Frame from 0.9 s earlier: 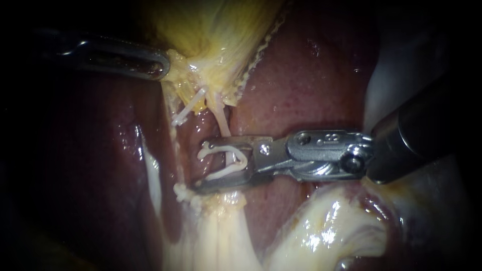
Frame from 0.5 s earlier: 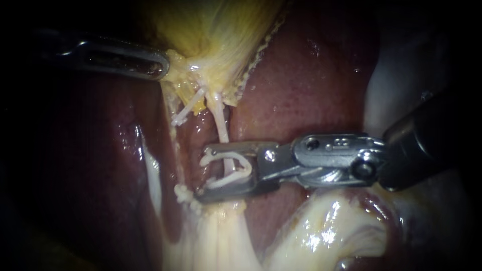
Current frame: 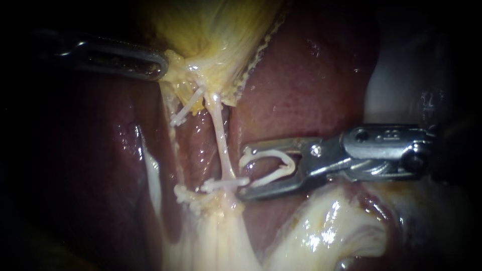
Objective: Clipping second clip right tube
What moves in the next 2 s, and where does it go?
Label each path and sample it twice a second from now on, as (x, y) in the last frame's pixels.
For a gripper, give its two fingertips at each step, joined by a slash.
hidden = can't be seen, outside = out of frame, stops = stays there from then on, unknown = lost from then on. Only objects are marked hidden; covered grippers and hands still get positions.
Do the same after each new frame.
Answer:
white surgical clip: (268, 167) (238, 152) (221, 174) (223, 178) (221, 182)
right gripper: (244, 149)/(236, 195) (216, 140)/(208, 176) (197, 165)/(188, 201) (196, 176)/(192, 202) (191, 183)/(188, 193)

